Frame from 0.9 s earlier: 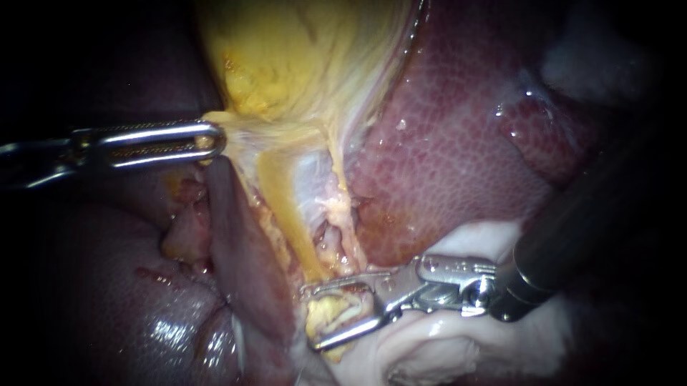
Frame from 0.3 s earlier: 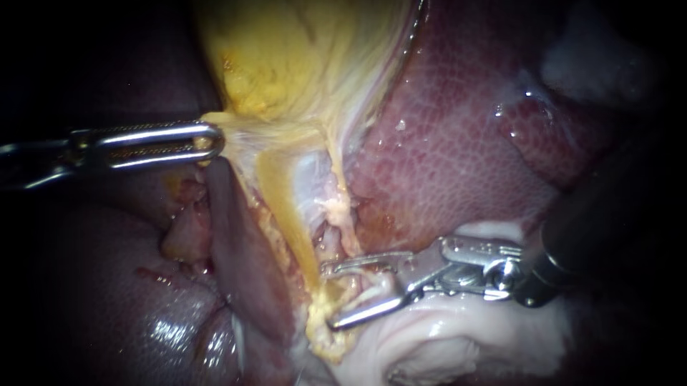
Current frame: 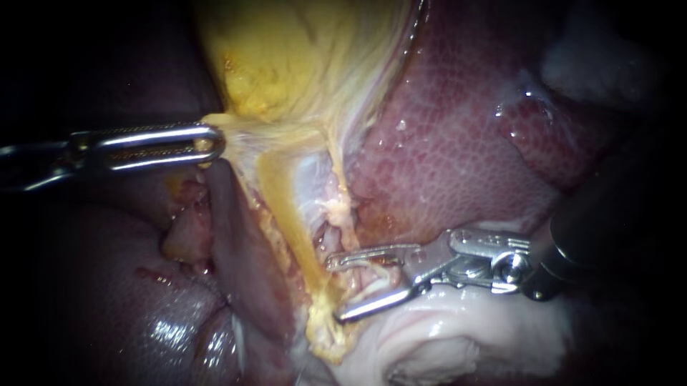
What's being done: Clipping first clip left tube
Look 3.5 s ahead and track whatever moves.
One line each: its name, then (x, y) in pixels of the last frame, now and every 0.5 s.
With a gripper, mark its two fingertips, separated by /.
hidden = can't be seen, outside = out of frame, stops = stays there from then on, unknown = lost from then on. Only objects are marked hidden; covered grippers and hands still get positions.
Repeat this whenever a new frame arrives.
white surgical clip: (372, 281) (363, 276) (346, 294) (337, 306) (328, 315) (322, 313) (313, 311) (302, 305)
right gripper: (327, 261)/(337, 318) (319, 255)/(326, 313) (306, 276)/(308, 331) (299, 286)/(300, 343) (293, 294)/(293, 352) (288, 292)/(287, 351) (281, 289)/(275, 347) (264, 300)/(263, 322)

